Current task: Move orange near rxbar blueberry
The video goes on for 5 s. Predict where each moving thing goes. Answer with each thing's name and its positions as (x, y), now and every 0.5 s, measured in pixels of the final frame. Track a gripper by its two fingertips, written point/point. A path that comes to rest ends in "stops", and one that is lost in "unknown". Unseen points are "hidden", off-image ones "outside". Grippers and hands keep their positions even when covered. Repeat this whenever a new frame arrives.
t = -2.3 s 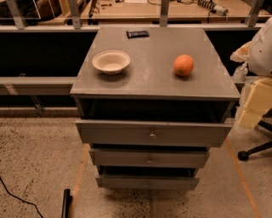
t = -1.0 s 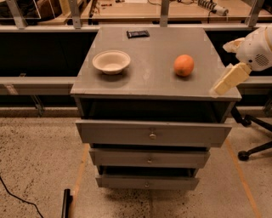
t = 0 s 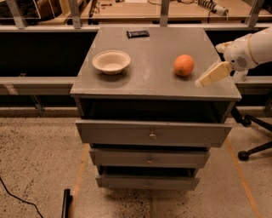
orange: (184, 66) (184, 66) (184, 66) (182, 64) (179, 61) (173, 54) (170, 48) (166, 45) (161, 41) (156, 38) (149, 36)
robot gripper: (198, 84)/(217, 47) (190, 82)/(209, 49) (182, 80)/(201, 52) (174, 77)/(193, 53) (168, 69)/(182, 52) (161, 60)/(172, 48) (158, 53)/(169, 41) (154, 49)/(165, 38) (149, 45)/(160, 35) (144, 41)/(155, 32) (137, 38)/(148, 30)

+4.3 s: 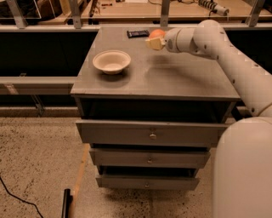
orange: (158, 39) (151, 37) (144, 34) (145, 30) (144, 31) (143, 32) (141, 33) (140, 35) (140, 36) (142, 37) (142, 37)
robot gripper: (146, 42)/(157, 33) (140, 39)/(150, 31) (133, 37)/(144, 29) (134, 32)/(145, 25) (133, 33)/(144, 26) (131, 34)/(143, 27) (129, 35)/(141, 28) (128, 36)/(140, 29) (125, 38)/(144, 27) (122, 40)/(147, 26) (122, 41)/(147, 26)

